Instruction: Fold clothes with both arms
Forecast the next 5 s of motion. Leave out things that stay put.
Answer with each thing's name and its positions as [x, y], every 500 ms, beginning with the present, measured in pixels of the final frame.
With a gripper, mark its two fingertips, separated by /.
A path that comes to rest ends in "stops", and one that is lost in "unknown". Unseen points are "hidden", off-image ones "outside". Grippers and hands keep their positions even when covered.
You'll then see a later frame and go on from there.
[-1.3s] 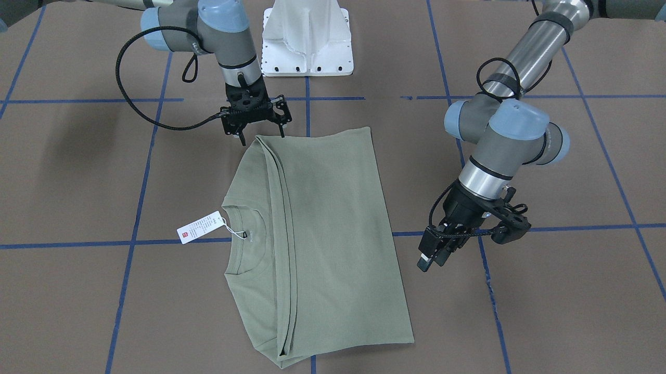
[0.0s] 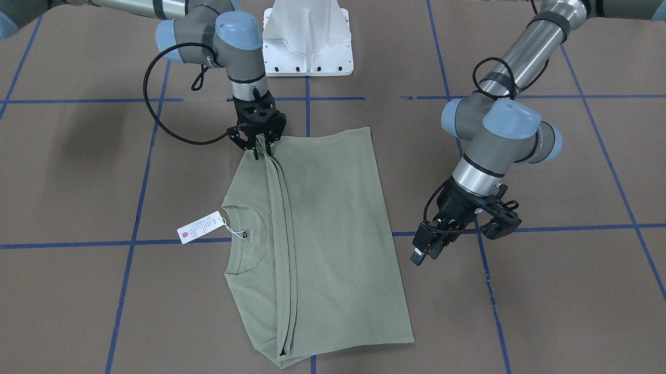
robot's right gripper: [271, 155]/[255, 159] [264, 155]/[264, 155] [253, 155]/[252, 155] [249, 152]/[248, 152] [259, 147]/[241, 151] [260, 147]/[240, 146] [257, 149]/[240, 143] [257, 151]/[239, 144] [257, 154]/[240, 146] [256, 156]/[240, 148] [250, 152]/[248, 151]

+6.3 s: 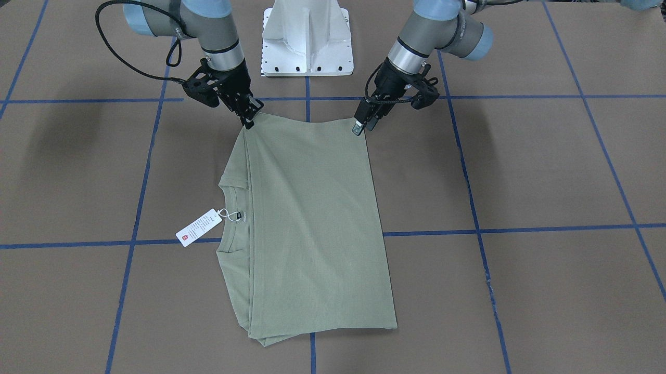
green T-shirt with tag: [306, 230] [306, 230] [306, 229] [306, 228] [308, 200] [310, 176] [314, 194] [315, 202] [316, 211] stops
robot's left gripper: [366, 132]/[355, 136] [365, 121]/[353, 126] [359, 124]/[350, 128] [352, 121]/[351, 121] [351, 90]/[350, 90] [343, 51]/[342, 51] [362, 105]/[361, 105] [379, 175]/[378, 175] [382, 210]/[381, 210] [426, 251]/[413, 257] [442, 255]/[421, 261]
robot's right gripper: [250, 128]/[249, 127] [251, 127]/[250, 126] [252, 127]/[250, 126] [251, 127]/[250, 126] [257, 116]/[255, 116] [247, 99]/[245, 98] [254, 140]/[253, 139] [261, 204]/[260, 203] [270, 236]/[269, 235] [262, 281]/[252, 269] [232, 308]/[206, 287]

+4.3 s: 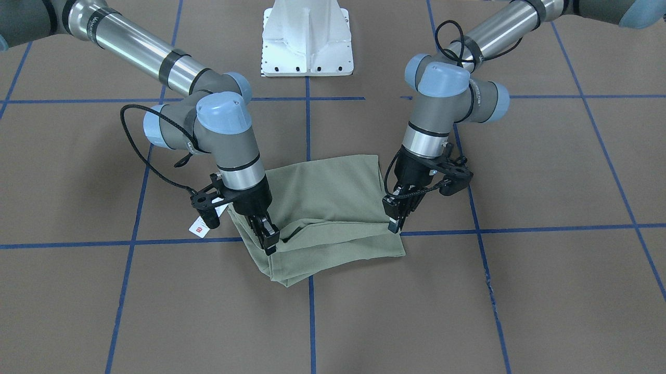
robot's left gripper: [396, 232]/[393, 233] [443, 259]/[424, 267] [447, 237]/[424, 238] [531, 224]/[504, 218] outside/[636, 201] outside outside outside outside stops
robot's right gripper: [269, 253]/[267, 250] [245, 305]/[224, 283] [189, 301]/[159, 285] [30, 278]/outside outside outside outside outside outside stops

